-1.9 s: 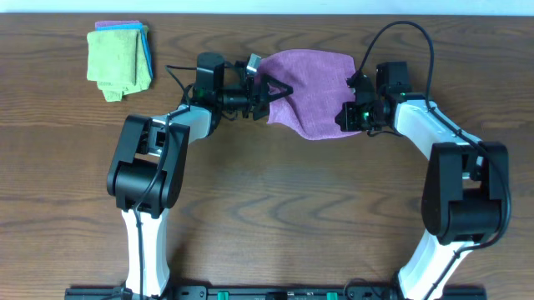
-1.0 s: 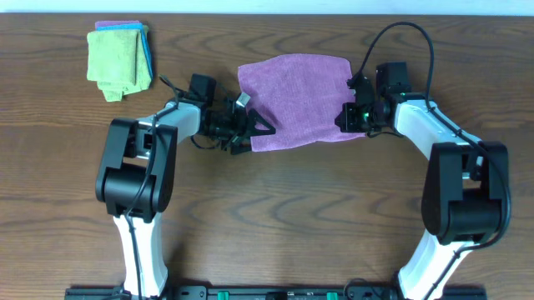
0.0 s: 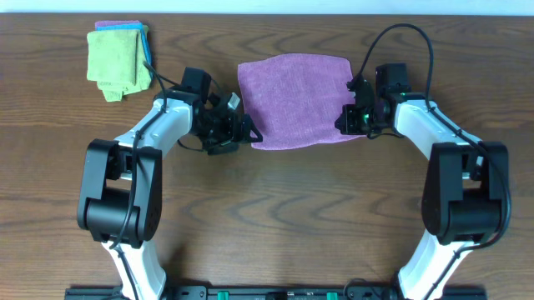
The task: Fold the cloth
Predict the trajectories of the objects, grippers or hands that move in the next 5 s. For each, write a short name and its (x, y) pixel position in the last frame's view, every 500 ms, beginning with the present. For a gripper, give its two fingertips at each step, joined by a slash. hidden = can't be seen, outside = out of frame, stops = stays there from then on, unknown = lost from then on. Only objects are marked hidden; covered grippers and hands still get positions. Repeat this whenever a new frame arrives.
robot's left gripper: (239, 147)/(263, 139) (241, 138)/(266, 132) (247, 138)/(271, 133) (265, 148)/(288, 142) (271, 162)/(291, 153) (273, 166)/(284, 160) (266, 178)/(267, 178) (254, 156)/(255, 156) (258, 127)/(259, 127) (275, 140)/(276, 140) (273, 148)/(274, 148)
robot's right gripper: (336, 124)/(336, 124) (328, 121)/(345, 122) (337, 83)/(368, 83) (337, 91)/(368, 90) (337, 95)/(368, 93) (348, 101)/(380, 98) (371, 100)/(404, 100) (378, 96)/(397, 96) (375, 114)/(375, 114) (368, 116)/(368, 116) (370, 119)/(370, 119)

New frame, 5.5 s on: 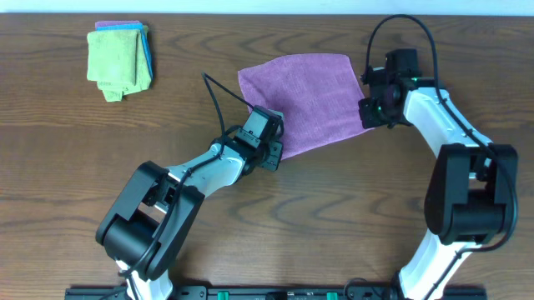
purple cloth: (304, 103) (304, 105) (289, 114) (275, 123) (270, 129) (267, 135) stops
robot's left gripper: (273, 150)/(273, 150) (272, 151)/(273, 151) (251, 160)/(252, 161) (229, 170)/(229, 170) (219, 172)/(220, 172) (216, 180)/(216, 180) (217, 174)/(218, 174) (216, 154)/(216, 154) (201, 152)/(202, 152) (199, 177)/(212, 174) (210, 190)/(230, 182)
robot's right gripper: (368, 116)/(368, 116) (365, 129)/(365, 129) (331, 147)/(331, 147) (326, 156)/(326, 156) (318, 167)/(318, 167) (300, 178)/(300, 178) (301, 181)/(301, 181) (308, 164)/(308, 164) (340, 144)/(358, 142) (333, 166)/(354, 166) (324, 187)/(347, 188)

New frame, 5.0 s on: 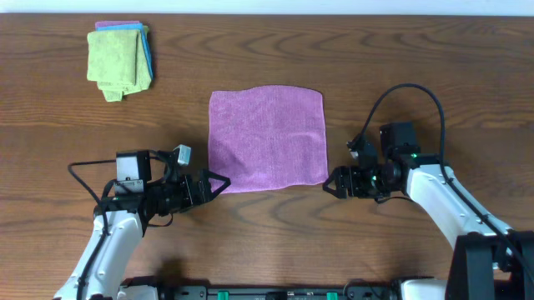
purple cloth: (267, 139) (267, 139) (267, 139) (267, 139) (268, 139) (268, 139) (268, 127) (268, 114) (268, 107) stops
robot's left gripper: (210, 190)/(230, 182) (217, 191)/(233, 181) (207, 196)/(228, 185) (210, 192)/(230, 181) (217, 192)/(224, 187) (220, 191)/(220, 191) (219, 148)/(219, 148) (211, 121)/(211, 120) (209, 80)/(209, 80) (210, 99)/(210, 99) (208, 117)/(209, 117)
robot's right gripper: (324, 187)/(347, 188) (322, 182)/(343, 182) (319, 183)/(338, 184) (316, 181)/(331, 183) (321, 178)/(327, 179) (324, 177)/(324, 177) (324, 143)/(324, 143) (330, 114)/(330, 114) (326, 77)/(326, 77) (328, 92)/(328, 92) (327, 110)/(327, 110)

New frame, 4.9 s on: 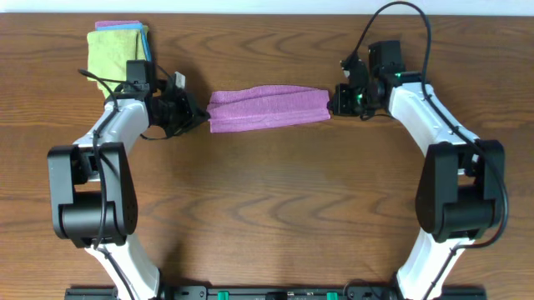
robot's left gripper: (208, 116)/(209, 116) (206, 118)/(206, 118) (208, 118)/(209, 117) (215, 105)/(215, 105) (215, 106)/(216, 106) (217, 108)/(218, 108) (223, 113)/(224, 113) (223, 113)/(224, 113) (223, 113)/(224, 113) (224, 115)/(224, 115) (244, 121)/(245, 121)
robot's right gripper: (328, 106)/(328, 106) (325, 109)/(325, 109) (310, 109)/(337, 111) (323, 106)/(349, 110) (323, 104)/(352, 108) (323, 104)/(352, 108) (317, 107)/(345, 112) (306, 101)/(327, 107) (302, 105)/(309, 107) (310, 109)/(310, 109) (308, 97)/(308, 97)

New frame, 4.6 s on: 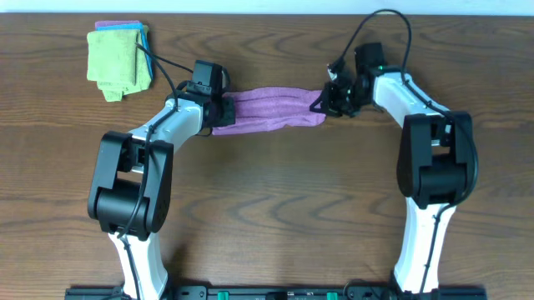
purple cloth: (269, 110) (270, 109) (272, 107) (270, 113) (266, 115) (262, 118) (255, 118) (249, 121) stops
robot's left gripper: (225, 115)/(226, 115) (248, 123)/(249, 123) (249, 123)/(250, 123) (249, 123)/(250, 123) (239, 99)/(240, 99) (126, 99)/(126, 99) (121, 135)/(122, 135) (129, 136)/(130, 136) (130, 136)/(131, 135) (129, 135)/(132, 134) (124, 136)/(133, 133)
robot's right gripper: (312, 108)/(312, 108) (302, 98)/(302, 98) (308, 80)/(308, 80) (297, 89)/(297, 89) (297, 90)/(297, 90) (282, 103)/(282, 103) (259, 113)/(259, 113) (251, 123)/(251, 123) (229, 145)/(243, 130) (218, 161)/(232, 144) (219, 112)/(244, 87)

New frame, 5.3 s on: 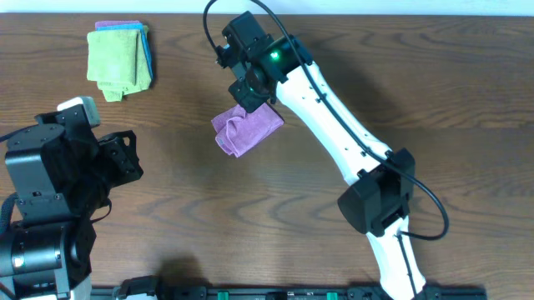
robot's left gripper: (124, 137)/(133, 134) (125, 140)/(135, 137) (125, 140)/(135, 137) (125, 141)/(136, 138) (130, 147)/(140, 144) (132, 155)/(142, 152) (135, 156)/(143, 154) (165, 165)/(179, 161) (207, 145)/(224, 141) (217, 149)/(234, 138) (220, 151)/(240, 136)
robot's right gripper: (248, 96)/(248, 95) (245, 114)/(245, 114) (234, 125)/(234, 125) (226, 134)/(226, 134) (216, 124)/(216, 124) (212, 119)/(212, 119) (227, 88)/(227, 88) (292, 82)/(297, 78) (360, 103)/(420, 79) (397, 132)/(460, 121) (391, 127)/(452, 116)

